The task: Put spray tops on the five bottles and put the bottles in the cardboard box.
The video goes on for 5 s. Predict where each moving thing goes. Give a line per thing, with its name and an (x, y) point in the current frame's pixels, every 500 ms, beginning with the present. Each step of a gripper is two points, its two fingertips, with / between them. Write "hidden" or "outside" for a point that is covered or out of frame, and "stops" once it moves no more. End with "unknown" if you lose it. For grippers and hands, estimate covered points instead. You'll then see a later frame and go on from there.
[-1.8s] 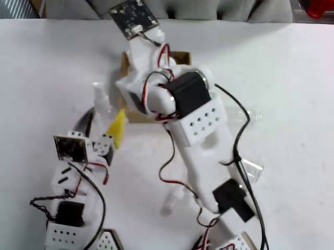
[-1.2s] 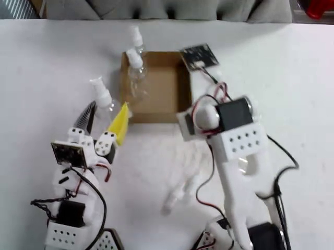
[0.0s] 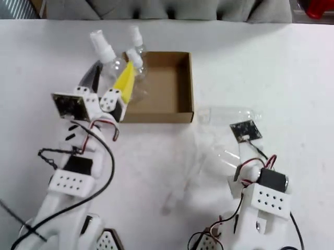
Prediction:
clear bottle with spray top: (111, 68) (125, 69) (133, 72) (133, 77) (132, 82) (133, 81) (133, 84) (134, 86) (134, 88) (135, 90) (135, 92)
left gripper: (99, 60)/(131, 61) (115, 65)/(144, 65) (124, 70)/(152, 70) (123, 74)/(150, 74) (122, 79)/(149, 79) (123, 79)/(149, 79) (123, 82)/(149, 83) (124, 83)/(150, 86) (124, 86)/(153, 90) (124, 90)/(156, 95) (123, 94)/(158, 99)

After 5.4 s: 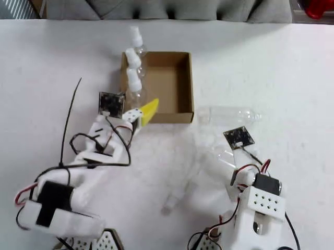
left gripper: (123, 93)/(158, 98) (118, 101)/(156, 109) (112, 122)/(149, 131) (106, 142)/(143, 153) (101, 151)/(137, 161) (98, 152)/(117, 157) (96, 152)/(104, 153) (95, 152)/(102, 153) (94, 152)/(101, 154) (93, 153)/(101, 154) (89, 153)/(97, 154)
right gripper: (237, 176)/(246, 172) (237, 177)/(246, 173) (237, 177)/(246, 173) (237, 177)/(246, 173) (237, 177)/(246, 173) (237, 177)/(246, 173) (237, 177)/(246, 173) (233, 178)/(241, 173) (227, 179)/(233, 172) (220, 180)/(225, 170) (191, 200)/(187, 186)

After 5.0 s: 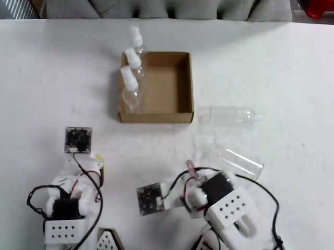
right gripper: (191, 200)/(187, 186) (184, 205)/(179, 191) (178, 199)/(175, 189) (171, 194)/(171, 186) (155, 167)/(157, 160) (140, 144)/(144, 138) (133, 143)/(139, 135) (152, 152)/(161, 142) (186, 170)/(186, 155) (190, 176)/(187, 163) (193, 181)/(188, 171)

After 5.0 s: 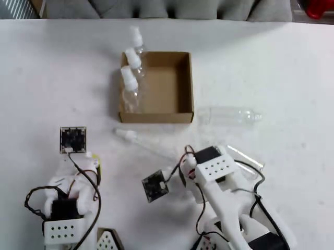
white spray top with tube: (141, 142) (141, 142) (141, 142) (141, 142) hidden (145, 153) stops
clear bottle without top: (236, 159) (246, 168) (246, 166) (244, 169) (244, 169) (244, 169) hidden (244, 169) (244, 169) (244, 169) (243, 161)
right gripper: (193, 181)/(188, 171) (188, 176)/(187, 170) (163, 152)/(168, 146) (140, 143)/(145, 137) (130, 136)/(139, 124) (154, 141)/(162, 129) (228, 156)/(235, 145) (238, 169)/(247, 152) (241, 175)/(249, 152) (238, 177)/(243, 147) (235, 170)/(240, 147)

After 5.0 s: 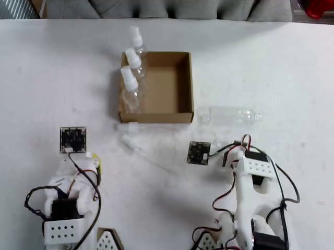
clear bottle without top: (243, 161) (249, 153) hidden hidden hidden hidden hidden hidden hidden hidden hidden
right gripper: (235, 170)/(240, 147) (237, 161)/(248, 140) (297, 167)/(315, 149) (328, 174)/(333, 161) outside outside outside outside outside outside outside

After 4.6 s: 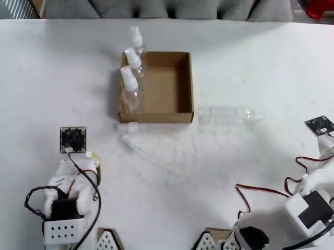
clear bottle without top: hidden hidden hidden hidden (257, 104) (252, 99) (240, 102) (228, 112) (215, 122) (209, 127) (209, 127)
left gripper: (86, 153)/(93, 154) (86, 153)/(93, 154) (86, 153)/(93, 154) (86, 153)/(93, 154) (86, 153)/(93, 154) (86, 153)/(93, 154) (89, 151)/(96, 152) (94, 148)/(102, 149) (100, 144)/(107, 146) (107, 142)/(116, 144) (115, 138)/(139, 141)
right gripper: outside outside outside (294, 118)/(321, 119) (258, 104)/(287, 109) (238, 91)/(268, 97) (227, 92)/(255, 96) (214, 103)/(241, 105) (201, 114)/(226, 113) (196, 120)/(220, 118) (196, 120)/(220, 119)

